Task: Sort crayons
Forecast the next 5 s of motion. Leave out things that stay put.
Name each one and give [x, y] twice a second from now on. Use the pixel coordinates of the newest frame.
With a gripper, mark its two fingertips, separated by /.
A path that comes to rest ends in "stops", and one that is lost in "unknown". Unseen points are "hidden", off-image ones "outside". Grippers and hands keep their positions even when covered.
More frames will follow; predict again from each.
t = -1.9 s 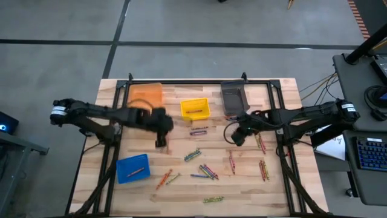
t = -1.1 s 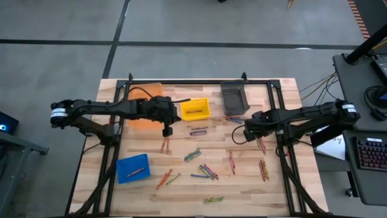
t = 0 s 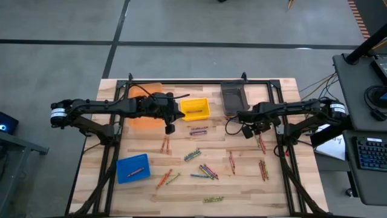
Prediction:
orange-red crayon: [259, 141] [259, 141] [259, 141] [259, 141] [259, 141] [259, 141] [260, 141] [261, 142] [261, 139] [256, 126] [253, 119]
robot's left gripper: [184, 115]/[184, 116] [183, 116]/[183, 116] [184, 116]/[184, 116] [181, 108]/[181, 108] [179, 102]/[179, 102] [179, 98]/[179, 98] [178, 96]/[178, 96] [177, 95]/[177, 95] stops
robot's right gripper: [259, 132]/[261, 131] [259, 132]/[261, 131] [256, 131]/[257, 130] [263, 135]/[265, 134] [257, 134]/[259, 134] [257, 135]/[261, 133] [258, 135]/[263, 134] [259, 137]/[262, 136] [259, 136]/[259, 136] [257, 124]/[257, 124] [239, 99]/[239, 99]

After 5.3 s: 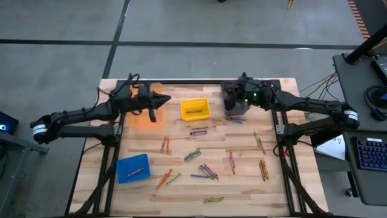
orange-red crayon: hidden hidden [207, 93] [215, 83] [214, 87] [209, 85] [200, 82] [198, 87] [202, 97] [199, 96] [200, 99]
robot's left gripper: [170, 97]/[170, 97] [168, 93]/[168, 93] [168, 89]/[168, 89] [161, 74]/[161, 74] [173, 81]/[173, 81] [171, 69]/[171, 69] [170, 63]/[170, 63] stops
robot's right gripper: [224, 88]/[224, 88] [211, 83]/[211, 83] [207, 90]/[207, 90] [213, 81]/[213, 80] [213, 83]/[213, 83] [211, 84]/[211, 84] [200, 76]/[200, 76] [197, 83]/[197, 83] [202, 92]/[202, 92] [197, 91]/[197, 91] [197, 97]/[197, 97]

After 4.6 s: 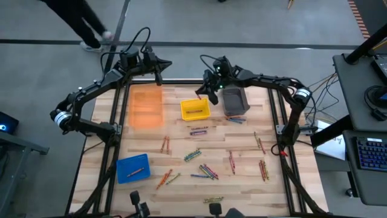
orange-red crayon: [198, 96] [200, 100] [200, 101] [192, 109] stops
green crayon: [257, 140] [257, 140] [257, 140] [257, 140] [257, 140] [257, 140] [257, 140] [257, 140] [256, 139] [254, 139] [250, 135]
robot's left gripper: [172, 63]/[172, 63] [171, 63]/[171, 63] [171, 63]/[171, 63] [173, 64]/[173, 64] [183, 75]/[183, 75] [191, 94]/[191, 94] [192, 100]/[192, 100] stops
robot's right gripper: [196, 93]/[196, 93] [197, 98]/[197, 98] [197, 100]/[197, 99] [199, 100]/[198, 97] [208, 110]/[208, 108] [235, 131]/[236, 129] [255, 134]/[257, 132] [253, 136]/[258, 132] [252, 137]/[256, 134] [251, 136]/[252, 135] [245, 132]/[245, 132]

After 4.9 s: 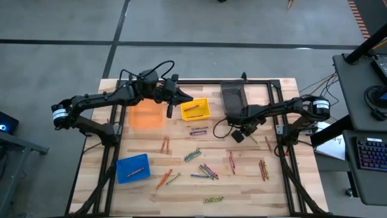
green crayon: [252, 138] [241, 125] [232, 101] [236, 93] stops
robot's right gripper: [247, 133]/[247, 133] [228, 124]/[228, 124] [222, 91]/[222, 91] [233, 88]/[233, 88] [232, 89]/[234, 88] [234, 96]/[237, 95] [259, 132]/[259, 132] [270, 140]/[270, 140] stops

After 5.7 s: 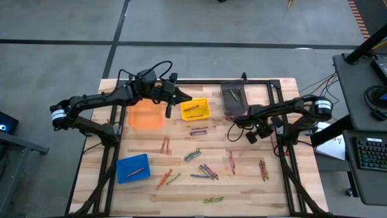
red crayon: [272, 142] [272, 142] [272, 142] [271, 142] [268, 139] hidden hidden [201, 93] [195, 94] [197, 102] [198, 104]
robot's left gripper: [192, 99]/[192, 99] [192, 98]/[192, 98] [192, 98]/[192, 98] [192, 98]/[192, 98] [192, 98]/[192, 98] [192, 103]/[192, 103] [192, 105]/[192, 105] [188, 90]/[188, 90] [188, 90]/[188, 93] [184, 85]/[184, 91] [179, 80]/[181, 86]
robot's right gripper: [268, 136]/[268, 136] [271, 134]/[271, 134] [269, 140]/[273, 136] [269, 141]/[271, 139] [268, 138]/[268, 138] [250, 129]/[250, 129] [221, 100]/[221, 100] [204, 93]/[204, 93] [197, 93]/[197, 93] [198, 100]/[198, 100] [201, 103]/[201, 103]

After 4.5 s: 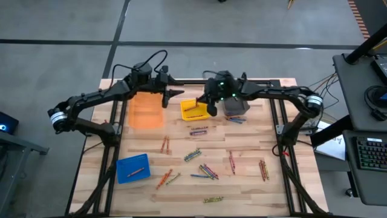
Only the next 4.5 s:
red crayon: [197, 102] [198, 104] [197, 105] [195, 108] [192, 112] stops
robot's left gripper: [184, 85]/[184, 91] [179, 80]/[181, 86] [178, 79]/[179, 85] [178, 80]/[180, 85] [176, 93]/[178, 97] [174, 113]/[176, 116] [176, 126]/[177, 132] [184, 131]/[185, 136] [185, 137]/[186, 143] [188, 146]/[188, 153]
robot's right gripper: [198, 100]/[198, 100] [201, 103]/[201, 103] [199, 104]/[199, 102] [197, 103]/[197, 99] [201, 105]/[201, 100] [205, 108]/[206, 103] [210, 114]/[211, 110] [221, 129]/[222, 126] [232, 144]/[234, 142] [234, 157]/[237, 154]

